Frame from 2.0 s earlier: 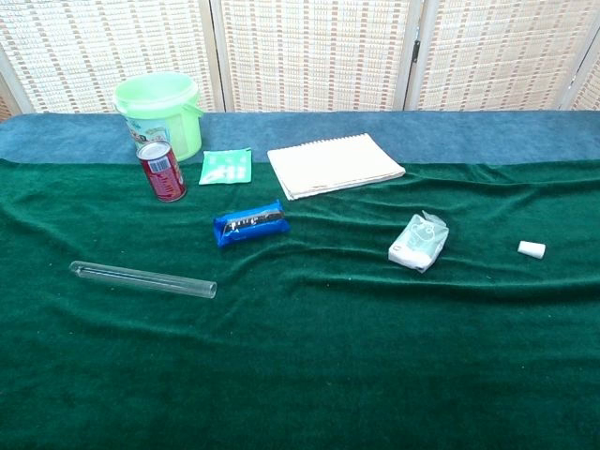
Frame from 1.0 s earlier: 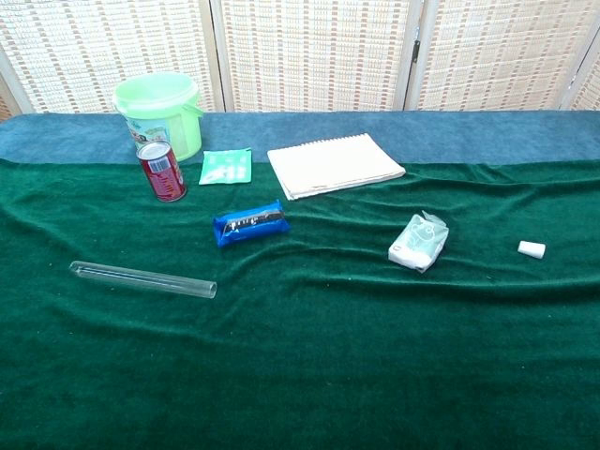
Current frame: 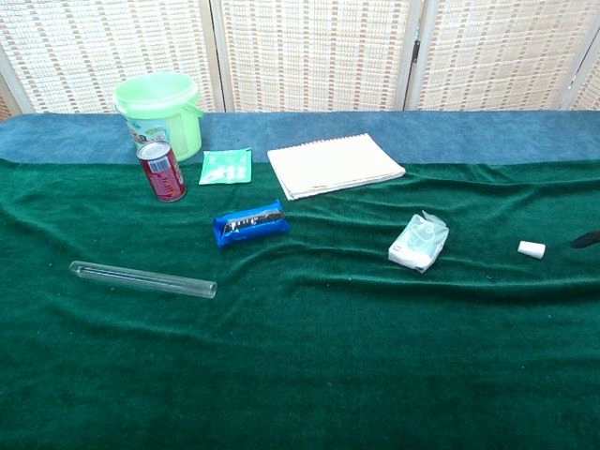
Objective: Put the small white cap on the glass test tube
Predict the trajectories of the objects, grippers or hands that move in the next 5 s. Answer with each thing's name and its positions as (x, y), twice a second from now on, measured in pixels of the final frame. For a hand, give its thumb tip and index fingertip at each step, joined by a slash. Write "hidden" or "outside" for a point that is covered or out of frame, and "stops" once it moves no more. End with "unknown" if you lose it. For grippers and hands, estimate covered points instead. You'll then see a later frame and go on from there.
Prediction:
small white cap: (532, 249) (529, 248) (517, 241) (510, 238) (509, 238) (509, 238) (509, 238) (509, 238) (509, 238) (509, 238) (510, 227)
right robot hand: (598, 279)/(572, 246) (597, 274)/(542, 250) (584, 261)/(528, 237) (567, 251)/(514, 230) (572, 230)/(517, 205) (577, 250)/(541, 172) (568, 244)/(533, 200) (526, 243)/(506, 217) (515, 241)/(500, 225) (510, 241)/(500, 230) (512, 229)/(503, 220)

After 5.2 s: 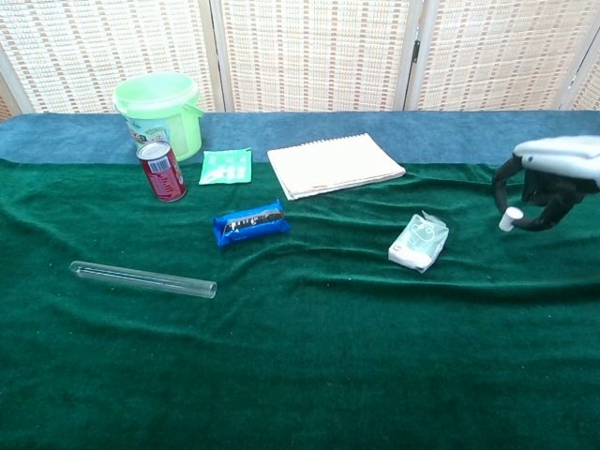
small white cap: (510, 219) (567, 169) (589, 177) (593, 190) (592, 194) (589, 197) (567, 187) (480, 155) (394, 130) (376, 132) (370, 143)
glass test tube: (143, 279) (143, 279) (143, 279) (143, 279) (142, 279) (141, 279) (162, 252) (219, 223) (272, 214) (286, 220) (287, 220)
left robot hand: outside (15, 224)/(51, 181) (102, 262)/(131, 232) (144, 279)/(158, 258) (140, 284)/(148, 265) (134, 288)/(142, 270) (155, 261)/(160, 244) (209, 237)/(213, 219) (259, 234)/(263, 217) (275, 241)/(278, 225) (276, 241)/(279, 224)
right robot hand: (514, 221)/(503, 212) (573, 171)/(561, 161) (596, 179)/(584, 170) (598, 192)/(591, 182) (598, 196)/(589, 187) (596, 199)/(584, 189) (574, 189)/(561, 179) (488, 157)/(473, 145) (404, 132)/(387, 118) (386, 134)/(368, 120) (379, 145)/(362, 131)

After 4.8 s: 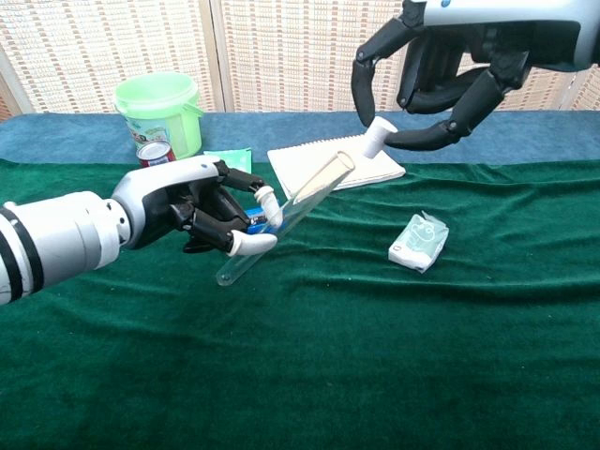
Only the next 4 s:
small white cap: (377, 137) (361, 150) (347, 157) (338, 161) (336, 162) (333, 162) (325, 173) (280, 223) (246, 264)
glass test tube: (286, 218) (288, 221) (288, 226) (283, 228) (277, 222) (271, 215) (255, 219) (207, 236) (178, 256)
left robot hand: (275, 240)/(277, 224) (277, 242)/(280, 226) (280, 244)/(282, 229) (282, 242)/(283, 227) (279, 233)/(281, 218) (276, 223)/(277, 208) (258, 228)/(259, 212) (210, 246)/(213, 230) (177, 264)/(183, 249)
right robot hand: (386, 140)/(369, 126) (370, 152)/(353, 138) (356, 159)/(339, 146) (346, 163)/(331, 150) (340, 165)/(326, 153) (329, 164)/(315, 158) (345, 136)/(313, 139) (408, 103)/(347, 76) (495, 110)/(439, 83)

